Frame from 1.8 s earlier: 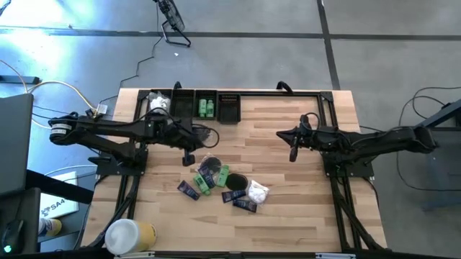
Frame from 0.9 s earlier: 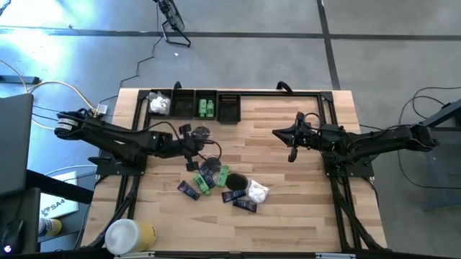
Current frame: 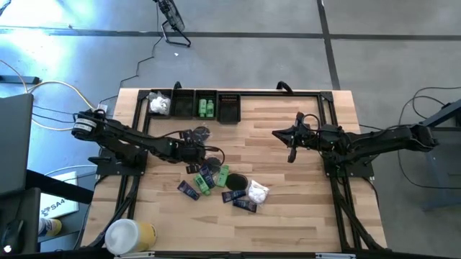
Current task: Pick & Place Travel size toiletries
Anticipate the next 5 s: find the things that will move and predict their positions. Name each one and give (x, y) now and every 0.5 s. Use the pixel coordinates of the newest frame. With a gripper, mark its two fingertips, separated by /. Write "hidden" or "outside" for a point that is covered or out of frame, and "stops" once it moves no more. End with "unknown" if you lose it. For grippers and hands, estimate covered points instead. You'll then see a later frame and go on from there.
robot's left gripper: (199, 147)/(199, 150) (198, 143)/(200, 155) (196, 136)/(199, 149) (195, 138)/(197, 149) (195, 135)/(198, 145) (196, 138)/(198, 143) (198, 142)/(198, 142) (206, 144)/(206, 144) (207, 142)/(207, 142) (211, 138)/(211, 138) (212, 137)/(212, 137)

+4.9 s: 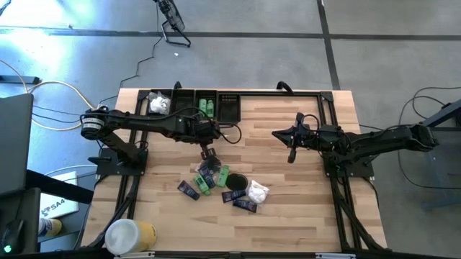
robot's left gripper: (211, 137)/(211, 137) (212, 133)/(212, 133) (204, 116)/(204, 116) (190, 97)/(190, 97) (180, 96)/(180, 96) (180, 99)/(180, 99) (183, 97)/(183, 97) (182, 96)/(185, 97) (196, 98)/(197, 99) (201, 103)/(202, 104) (213, 135)/(213, 136)

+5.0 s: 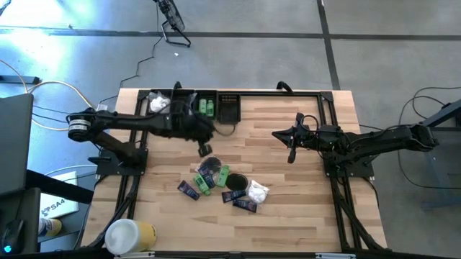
robot's left gripper: (213, 135)/(213, 136) (214, 150)/(214, 151) (214, 150)/(215, 151) (224, 147)/(224, 148) (226, 147)/(226, 148) (227, 163)/(227, 163) (222, 167)/(222, 167) (224, 172)/(225, 173) (219, 169)/(228, 176) (217, 167)/(230, 176) (218, 173)/(230, 181)
robot's right gripper: (272, 133)/(272, 133) (272, 133)/(272, 133) (272, 133)/(272, 133) (272, 131)/(273, 130) (272, 132)/(272, 131) (280, 143)/(280, 143) (284, 144)/(284, 144) (282, 147)/(282, 147) stops

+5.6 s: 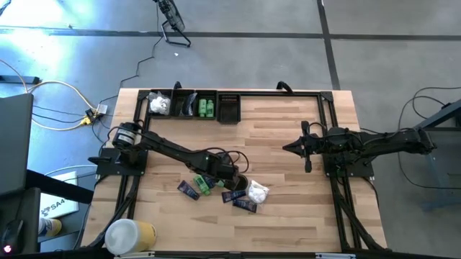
small green bottle: (223, 176) (223, 176) (222, 176) (222, 175) (223, 174) hidden hidden hidden (207, 102) stops
robot's left gripper: (217, 174)/(230, 182) (217, 174)/(230, 181) (218, 175)/(227, 180) (220, 177)/(227, 180) (224, 176)/(230, 180) (224, 164)/(230, 168) (220, 133)/(226, 138) (209, 109)/(216, 112) (202, 97)/(209, 99) (201, 104)/(208, 105) (203, 106)/(209, 107)

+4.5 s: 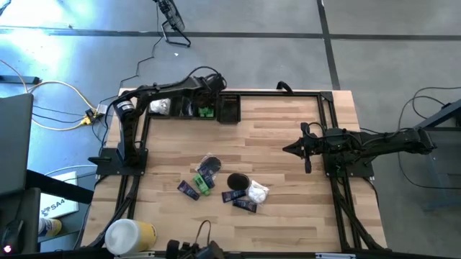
robot's left gripper: (201, 104)/(208, 105) (203, 106)/(209, 107) (201, 105)/(211, 107) (207, 102)/(212, 103) (209, 105)/(211, 107) (221, 111)/(221, 111) (231, 135)/(231, 135) (228, 156)/(228, 156) (216, 151)/(216, 151) (211, 142)/(211, 142) (206, 139)/(206, 139)
robot's right gripper: (283, 149)/(283, 149) (283, 149)/(283, 149) (283, 149)/(283, 149) (283, 149)/(283, 149) (283, 147)/(283, 147) (282, 147)/(282, 146) (282, 147)/(282, 146) (279, 147)/(279, 147) (276, 143)/(276, 143) (275, 126)/(275, 126) (264, 129)/(264, 129)

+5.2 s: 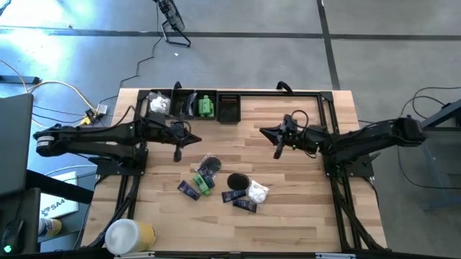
robot's left gripper: (201, 140)/(201, 140) (193, 143)/(193, 143) (189, 140)/(189, 140) stops
robot's right gripper: (260, 130)/(260, 130) (242, 131)/(242, 131) (237, 126)/(237, 126) (238, 129)/(238, 128) (238, 131)/(238, 131) (245, 145)/(245, 145) (251, 154)/(252, 153) (250, 161)/(256, 155) (249, 180)/(255, 175) (244, 182)/(249, 177) (242, 179)/(247, 173)

